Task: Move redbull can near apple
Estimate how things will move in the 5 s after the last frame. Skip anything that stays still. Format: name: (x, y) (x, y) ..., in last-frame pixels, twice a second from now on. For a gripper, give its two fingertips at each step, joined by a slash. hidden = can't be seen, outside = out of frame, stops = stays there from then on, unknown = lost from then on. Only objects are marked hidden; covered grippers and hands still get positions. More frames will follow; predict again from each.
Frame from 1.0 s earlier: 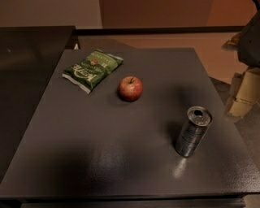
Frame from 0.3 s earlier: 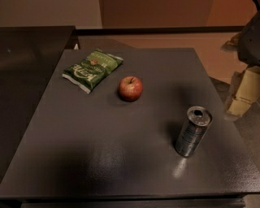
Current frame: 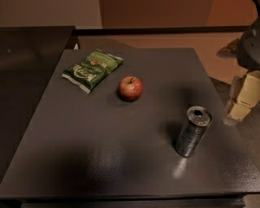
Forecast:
Red Bull can: (193, 131) (193, 131) (193, 131) (193, 131) (193, 133) (192, 131) (187, 121) (175, 101) (165, 84) (160, 76) (156, 74)
robot gripper: (217, 54)/(228, 123) (204, 67)/(228, 140) (189, 80)/(225, 158) (177, 94)/(216, 169) (176, 108)/(200, 153) (176, 113)/(187, 136) (171, 104)/(180, 124) (160, 84)/(166, 101) (151, 67)/(154, 81) (147, 58)/(149, 71) (144, 55)/(145, 69)

